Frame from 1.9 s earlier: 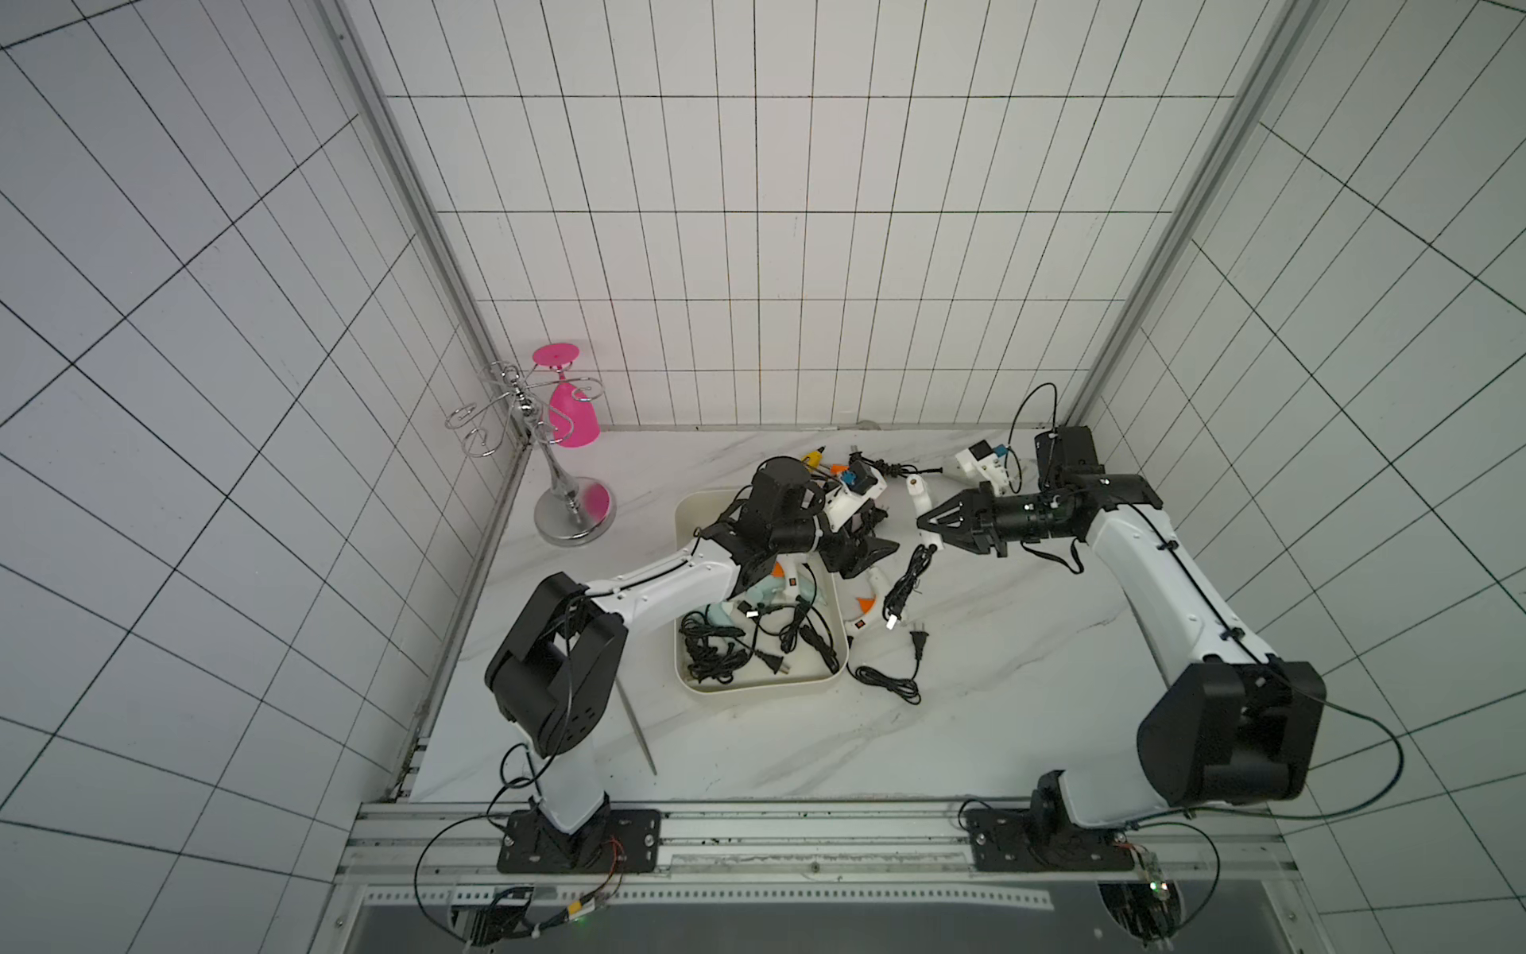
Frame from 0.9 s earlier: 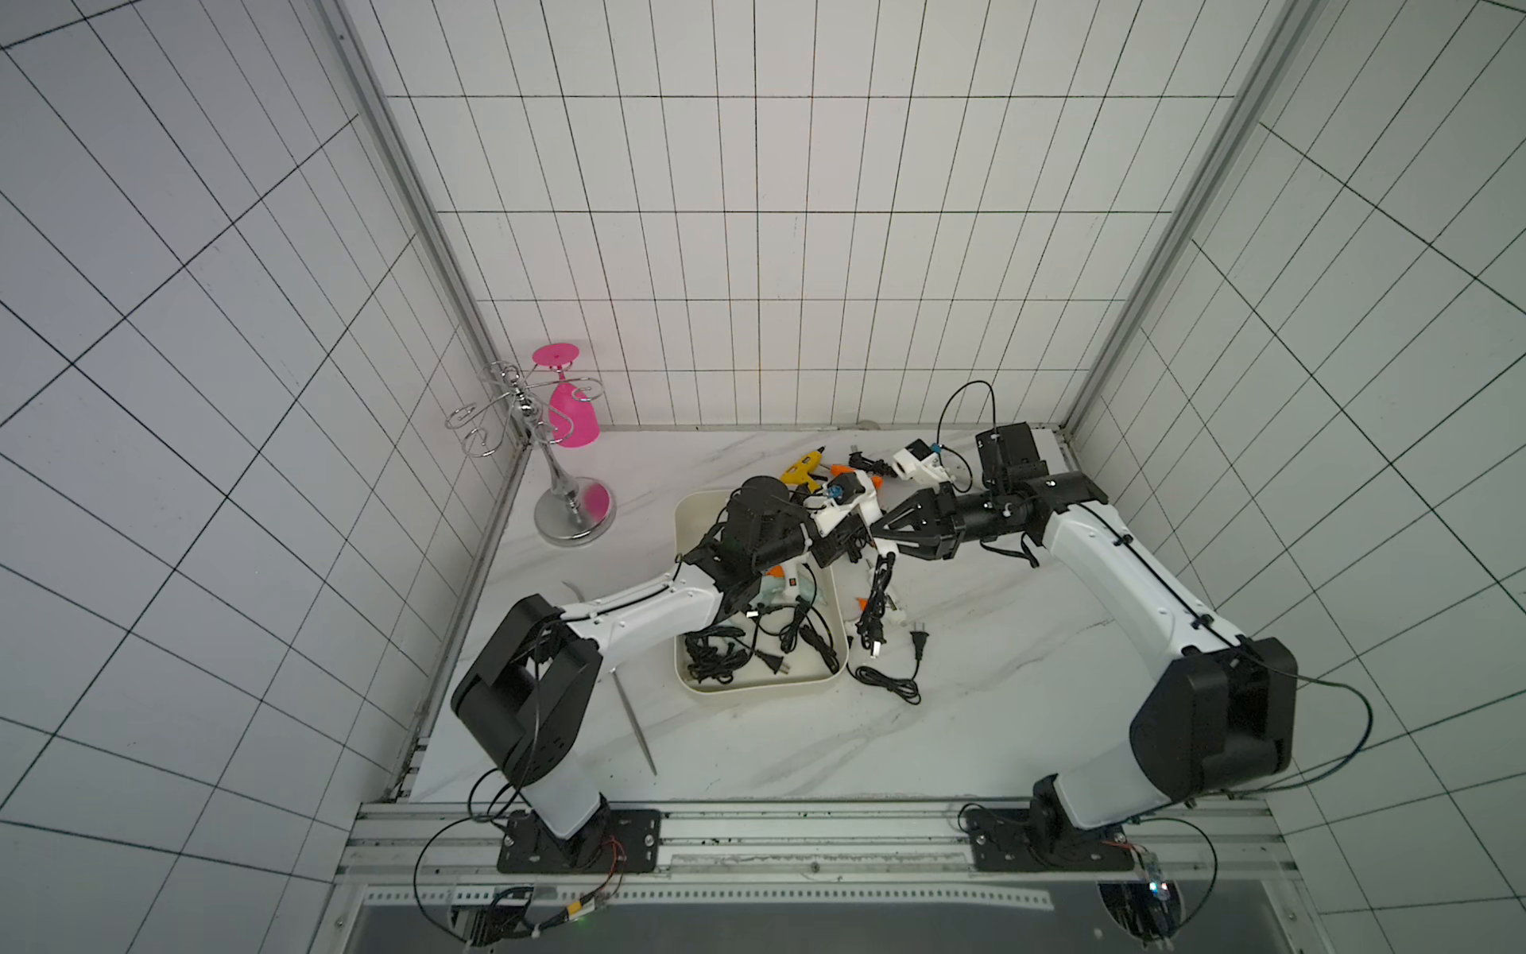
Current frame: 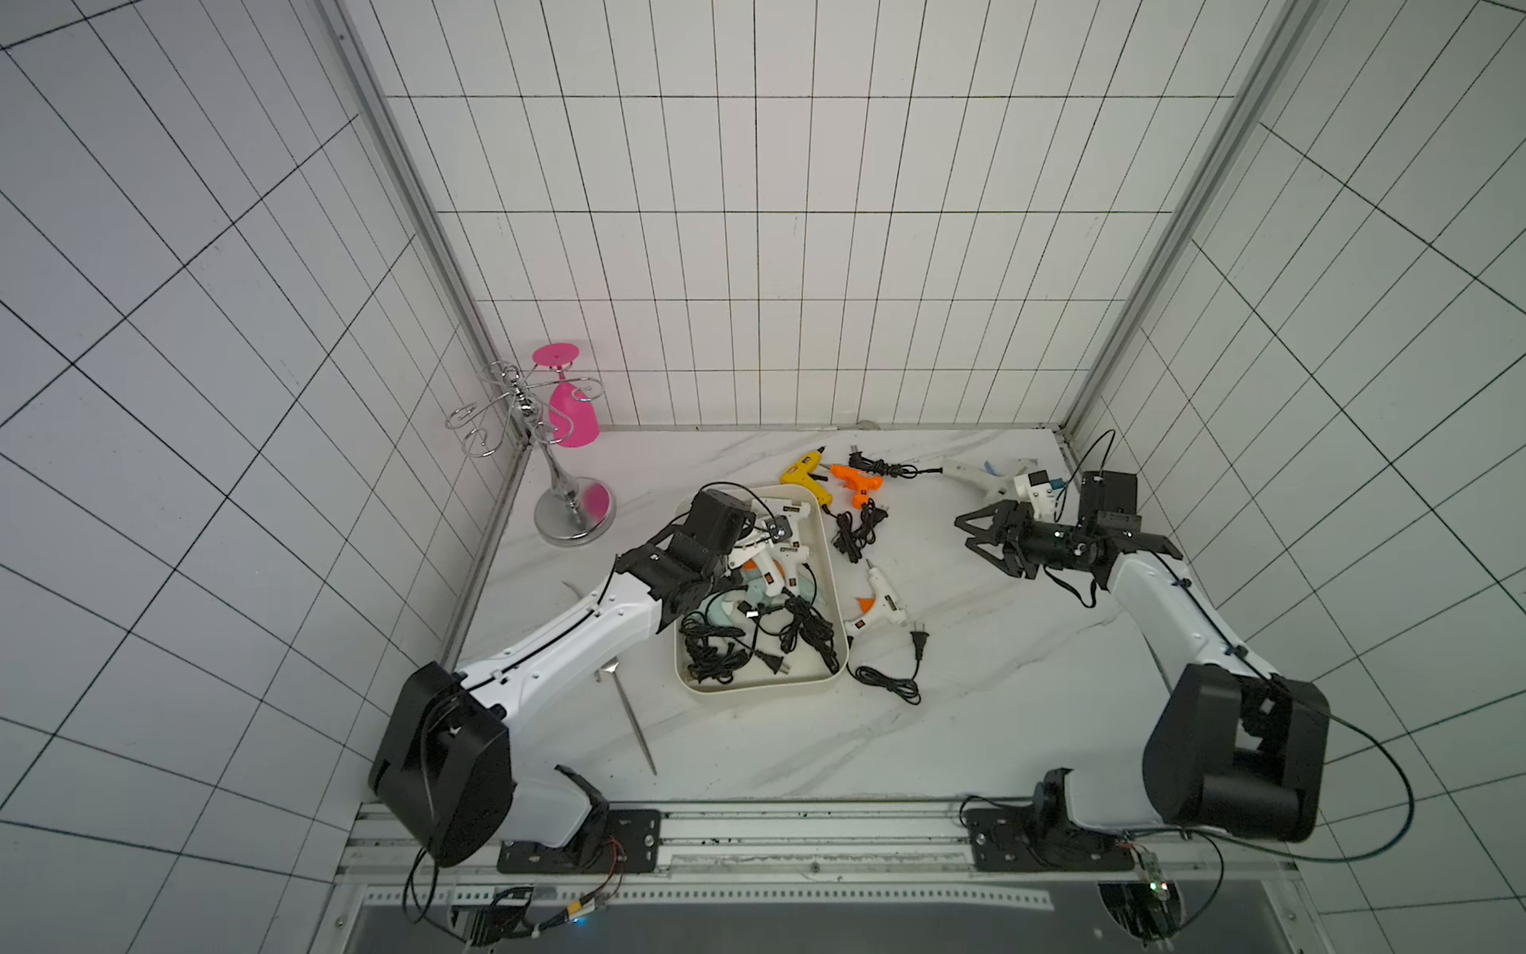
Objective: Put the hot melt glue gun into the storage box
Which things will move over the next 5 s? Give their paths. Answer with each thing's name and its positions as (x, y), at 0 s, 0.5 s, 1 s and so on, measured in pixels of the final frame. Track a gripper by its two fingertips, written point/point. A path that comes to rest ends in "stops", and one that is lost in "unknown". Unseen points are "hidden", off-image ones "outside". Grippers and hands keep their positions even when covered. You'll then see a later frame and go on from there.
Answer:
small white glue gun with orange trigger: (768, 565) (775, 613) hidden hidden hidden (796, 625) (796, 625) (795, 628) hidden hidden hidden
small white glue gun with orange trigger: (880, 601) (880, 601) (882, 601) (883, 601) (884, 601) (885, 601) (886, 597) (893, 577) stops
robot's left gripper: (716, 531)/(722, 548) (728, 576)/(729, 593) (751, 593)/(748, 630) (745, 565)/(765, 616) (732, 560)/(780, 606) (726, 506)/(783, 544) (744, 495)/(797, 536) (791, 519)/(836, 573) (834, 563)/(866, 625) (855, 572)/(879, 623) (869, 589)/(876, 604)
robot's right gripper: (956, 521)/(967, 541) (949, 534)/(959, 555) (938, 567)/(960, 584) (898, 568)/(927, 571) (866, 576)/(892, 570) (875, 589)/(895, 581) (869, 582)/(884, 575) (892, 577)/(907, 570) (890, 533)/(907, 527) (885, 546)/(903, 540) (883, 545)/(900, 540)

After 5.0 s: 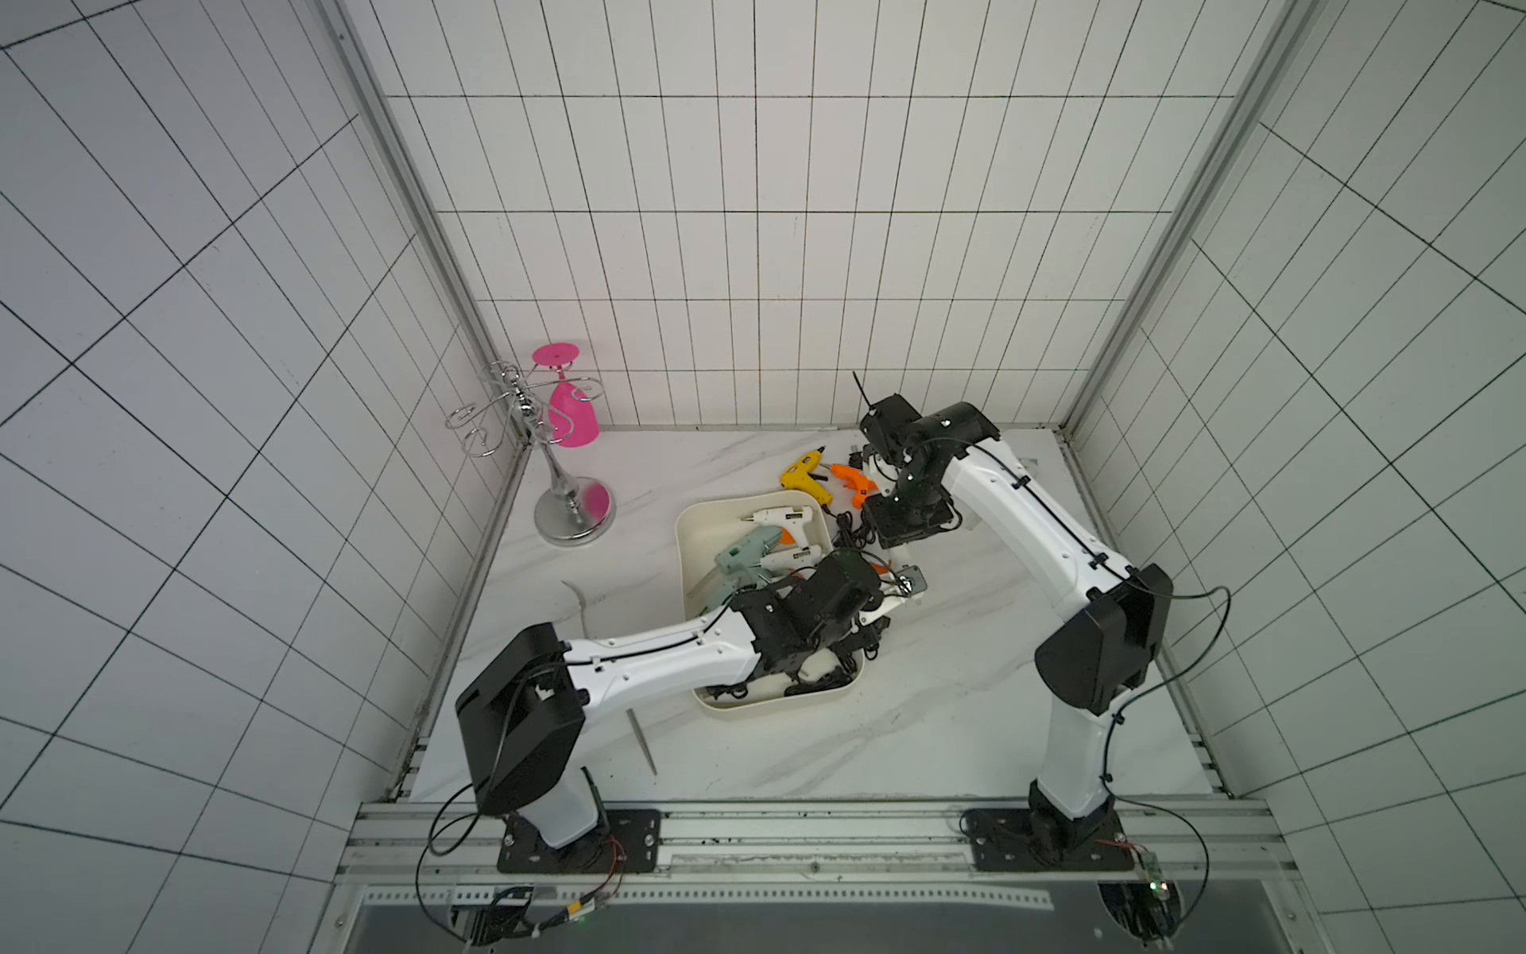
small white glue gun with orange trigger: (899, 570) (893, 561) (870, 559) (820, 568) (810, 578) (808, 588) (802, 600) stops
robot's left gripper: (869, 589)/(876, 604) (868, 583)/(874, 598) (844, 576)/(852, 590) (793, 527)/(806, 534) (764, 513)/(777, 514) (776, 559)/(789, 558) (753, 572)/(797, 568) (724, 526)/(774, 529) (711, 521)/(761, 527) (759, 486)/(812, 517) (868, 479)/(896, 534)
robot's right gripper: (883, 545)/(900, 540) (897, 491)/(926, 489) (945, 448)/(988, 460) (973, 490)/(1017, 508) (970, 503)/(1012, 520) (984, 506)/(1024, 525) (1004, 476)/(1041, 496) (988, 490)/(1023, 504) (995, 504)/(1017, 511) (1008, 498)/(1030, 505) (968, 499)/(993, 502)

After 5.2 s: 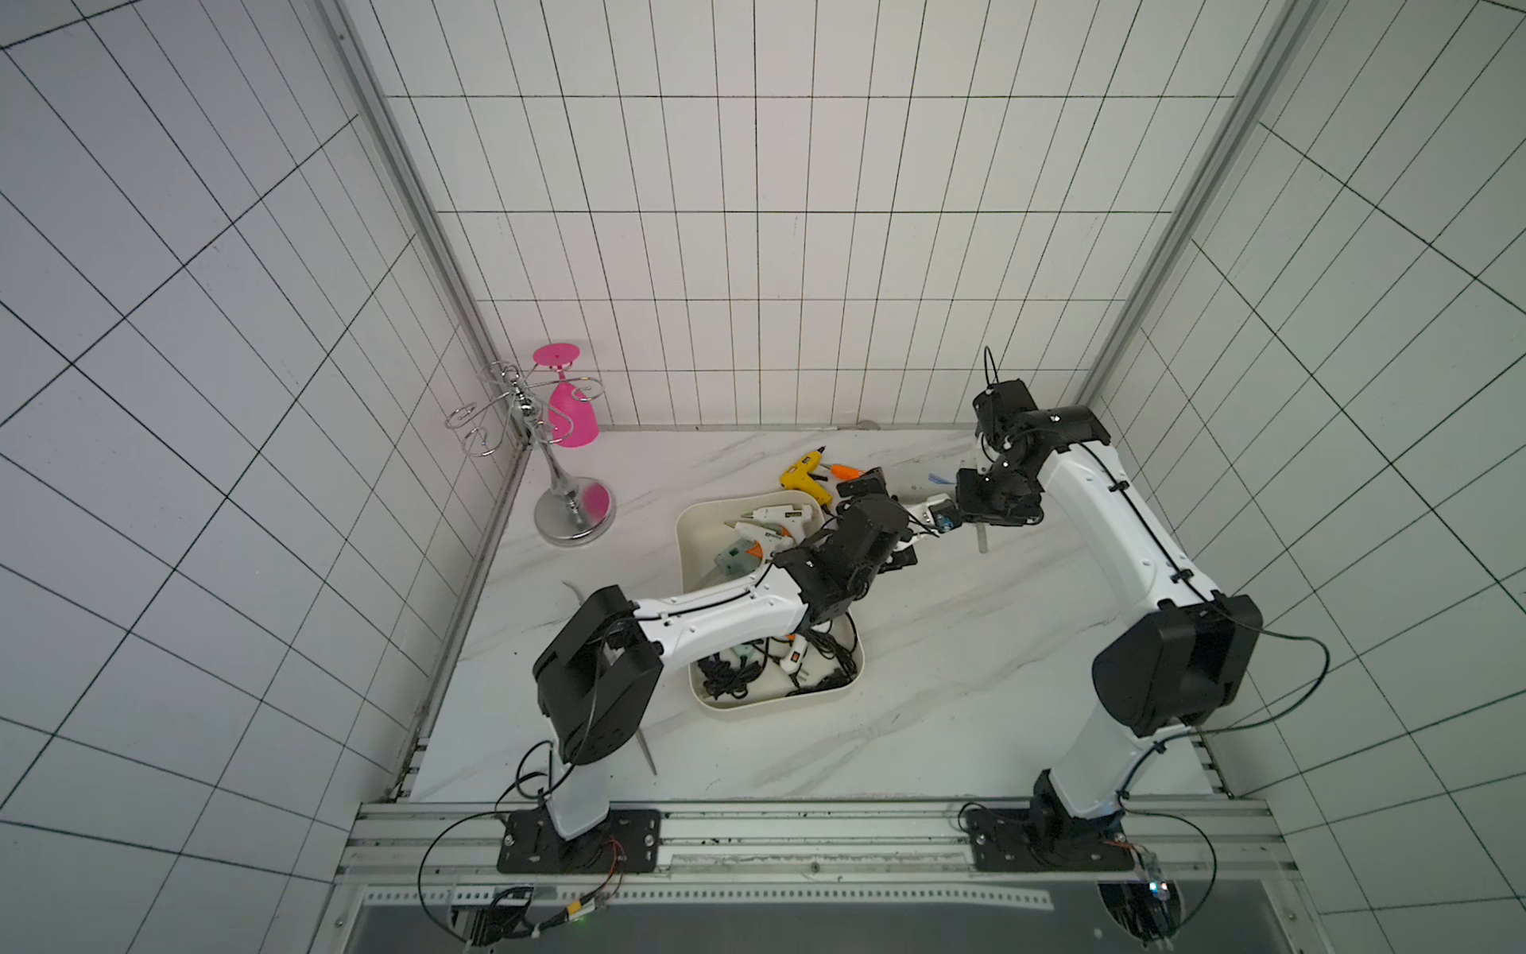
large white glue gun: (958, 498) (947, 510) (947, 510) (923, 496) (836, 477) (748, 520) (749, 527) (750, 533) (739, 548) (732, 550) (723, 548)
robot's left gripper: (877, 471)/(901, 526) (876, 484)/(889, 525) (874, 495)/(878, 509) (865, 510)/(871, 524) (770, 491)/(786, 500) (741, 579)/(755, 579) (752, 577)/(764, 575) (753, 591)/(764, 588) (740, 613)/(758, 605) (735, 625)/(776, 614) (708, 555)/(761, 566)
robot's right gripper: (962, 518)/(988, 520) (949, 531)/(975, 532) (950, 531)/(977, 530) (952, 471)/(989, 479) (953, 432)/(986, 444) (883, 494)/(914, 501) (870, 509)/(901, 514) (864, 518)/(896, 521) (826, 518)/(856, 517) (776, 522)/(806, 515) (762, 533)/(794, 521)

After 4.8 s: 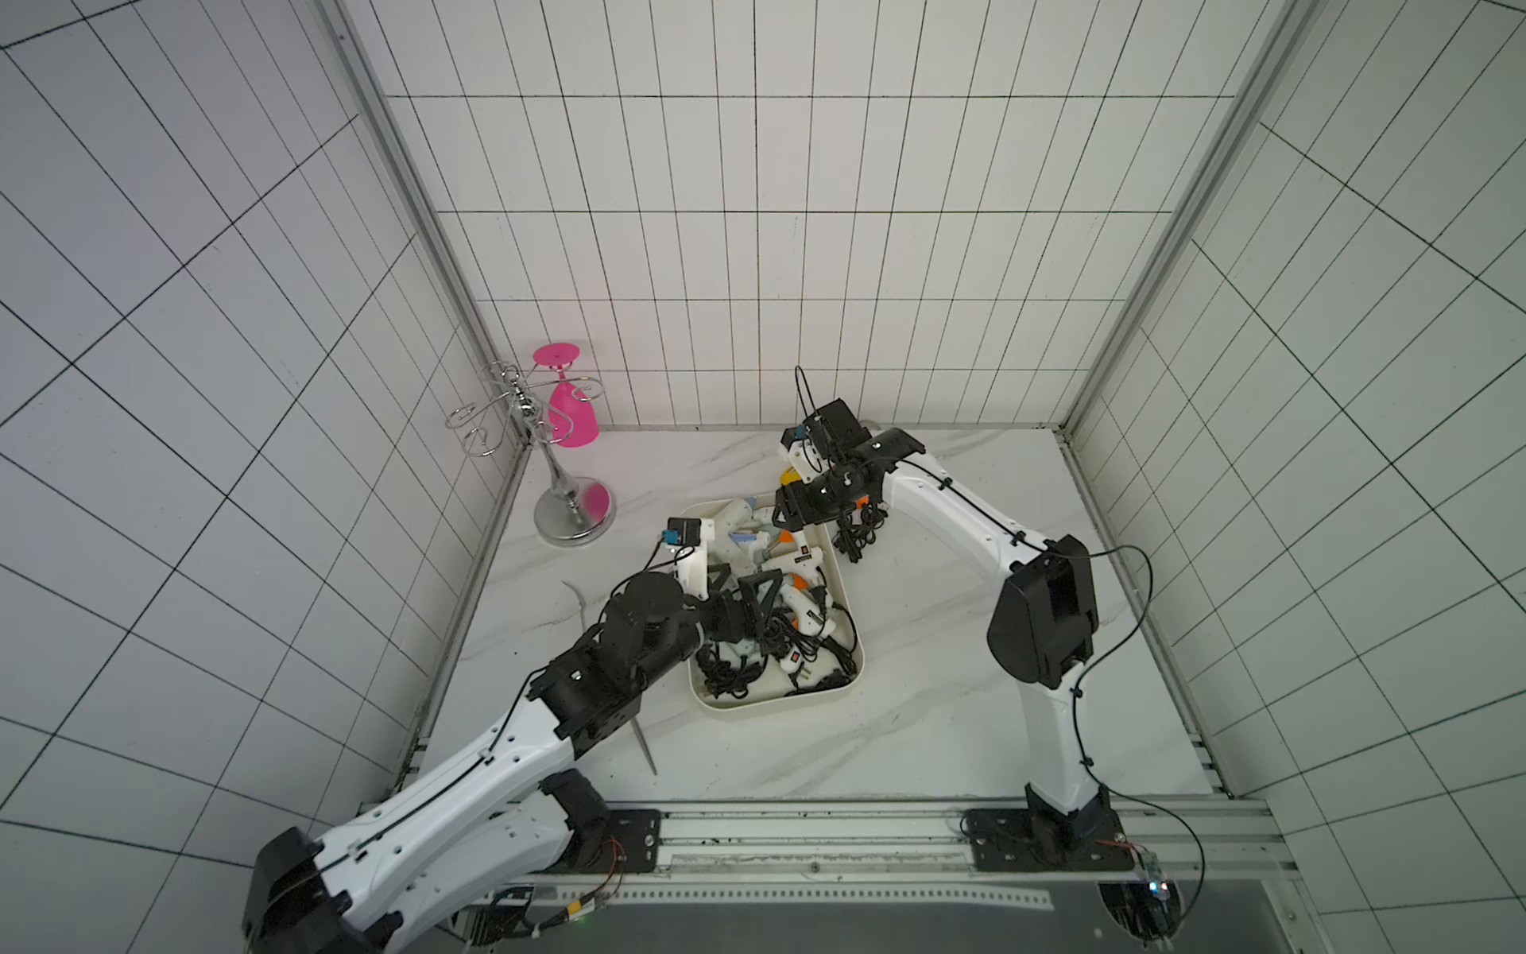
large white glue gun: (725, 546) (720, 551) (718, 554) (718, 556) (720, 556) (732, 551) (746, 546) (755, 541) (754, 540) (743, 543) (741, 556)
robot's left gripper: (729, 567)/(779, 574) (633, 561)/(698, 558) (589, 571)/(658, 562) (619, 575)/(687, 573) (620, 572)/(687, 569) (612, 559)/(679, 554) (664, 543)/(722, 541) (689, 557)/(732, 554) (651, 548)/(707, 539) (633, 549)/(691, 540) (628, 548)/(688, 540)
robot's right gripper: (773, 523)/(804, 514) (730, 550)/(762, 529) (737, 566)/(758, 554) (760, 570)/(779, 561) (750, 582)/(786, 565) (759, 545)/(800, 523) (758, 536)/(781, 526) (775, 560)/(796, 550) (774, 540)/(800, 522) (762, 587)/(783, 567) (780, 579)/(791, 562)

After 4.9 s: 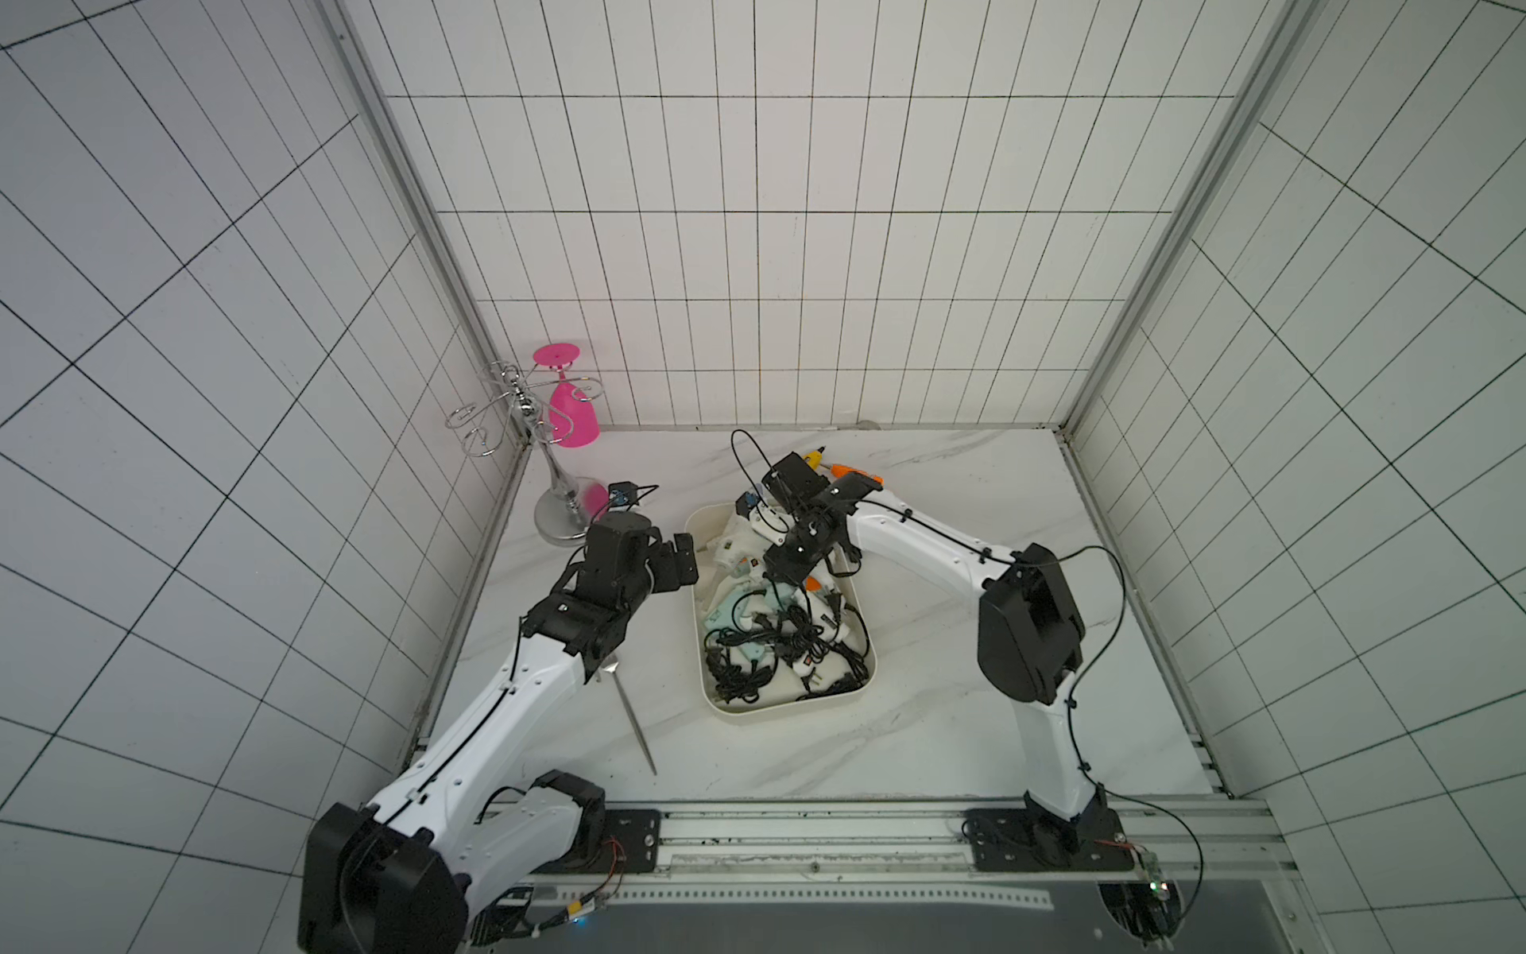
large white glue gun: (741, 549) (739, 587) (739, 619) stops
orange glue gun: (856, 484) (856, 484) (856, 484) (856, 484) (855, 483) (852, 480) (853, 483) (873, 459) (852, 475) (824, 498) (808, 506)
robot's left gripper: (629, 549)/(689, 541) (631, 549)/(690, 541) (645, 551)/(702, 546) (740, 564)/(788, 577) (743, 589)/(789, 600) (733, 593)/(780, 605) (721, 551)/(774, 566) (729, 517)/(784, 529) (762, 478)/(814, 501) (761, 480)/(806, 519) (774, 501)/(794, 520)
robot's right gripper: (772, 576)/(784, 562) (790, 632)/(795, 611) (785, 604)/(806, 564) (873, 477)/(910, 479) (863, 484)/(899, 490) (847, 495)/(877, 498) (868, 503)/(880, 503) (890, 483)/(902, 482) (866, 480)/(880, 476) (846, 526)/(859, 518) (826, 529)/(837, 520)

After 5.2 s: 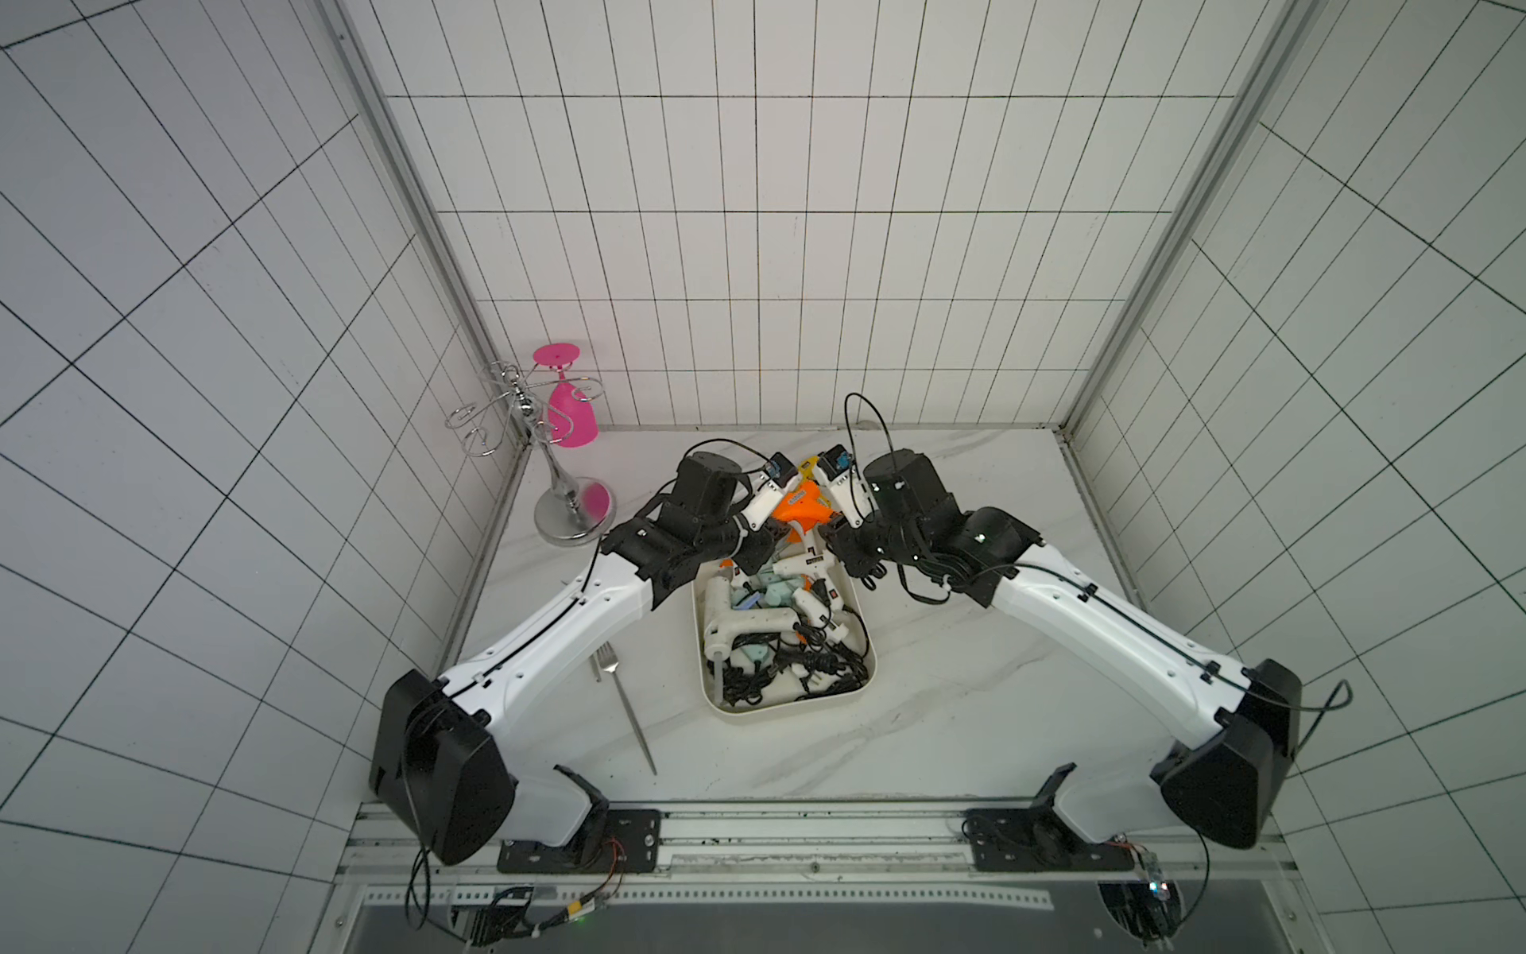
small white glue gun with orange trigger: (811, 606) (811, 606) (811, 606) (811, 606) (811, 606) (789, 607) (777, 608) (777, 608) (781, 608) stops
large white glue gun: (741, 627) (741, 627) (741, 628) (741, 630) (741, 630) (721, 637) (711, 642) (711, 642) (713, 640) (718, 633) (719, 625)
orange glue gun: (804, 510) (795, 538) (794, 565) (798, 571) (795, 566) (754, 567) (729, 568) (727, 568) (733, 566) (745, 561) (754, 556)
yellow glue gun: (804, 479) (804, 479) (804, 479) (804, 479) (804, 479) (802, 481) (801, 482) (801, 482) (802, 482) (811, 473) (828, 452)
cream storage box: (782, 606) (782, 606) (782, 606) (782, 606) (782, 606) (757, 610) (744, 613) (744, 613) (748, 611) (755, 606) (757, 602)
robot's left gripper: (774, 516)/(787, 529) (754, 545)/(767, 557) (745, 566)/(757, 578) (722, 553)/(752, 581) (753, 526)/(789, 551) (674, 531)/(718, 542) (624, 539)/(671, 538) (604, 592)/(649, 575) (633, 608)/(667, 599) (665, 569)/(696, 569) (677, 499)/(720, 503)
robot's right gripper: (818, 533)/(834, 522) (807, 544)/(845, 523) (880, 504)/(922, 505) (852, 514)/(887, 516) (805, 555)/(839, 554) (766, 549)/(793, 550) (806, 480)/(836, 477) (815, 514)/(845, 500) (809, 509)/(834, 494) (815, 506)/(828, 500) (900, 429)/(914, 432)

